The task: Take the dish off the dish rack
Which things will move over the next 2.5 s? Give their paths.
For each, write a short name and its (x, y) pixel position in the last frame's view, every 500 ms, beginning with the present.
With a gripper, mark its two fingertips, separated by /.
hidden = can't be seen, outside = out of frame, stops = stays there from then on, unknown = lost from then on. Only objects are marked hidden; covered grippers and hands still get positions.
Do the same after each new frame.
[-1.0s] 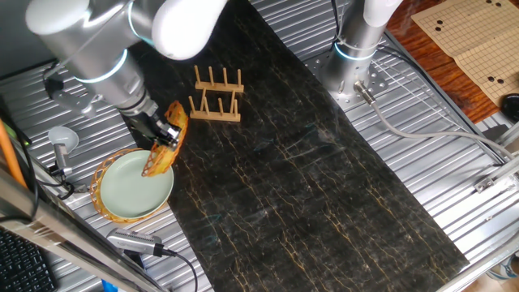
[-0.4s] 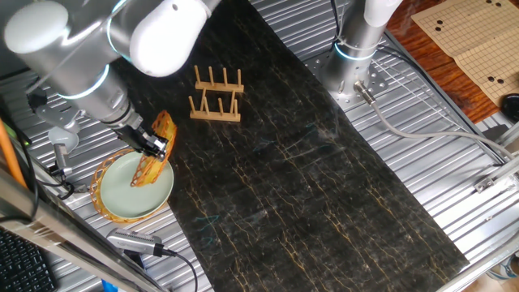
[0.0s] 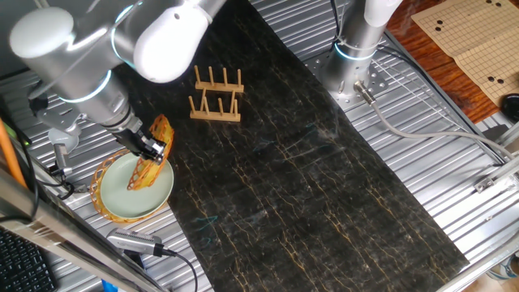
yellow woven dish: (152, 153) (149, 156) (148, 158) (146, 163) (144, 170) (144, 174)
gripper: (157, 162)/(155, 161) (156, 164)/(154, 163) (155, 165)/(153, 164) (158, 164)/(154, 163) (162, 158)/(150, 153) (181, 127)/(179, 125)

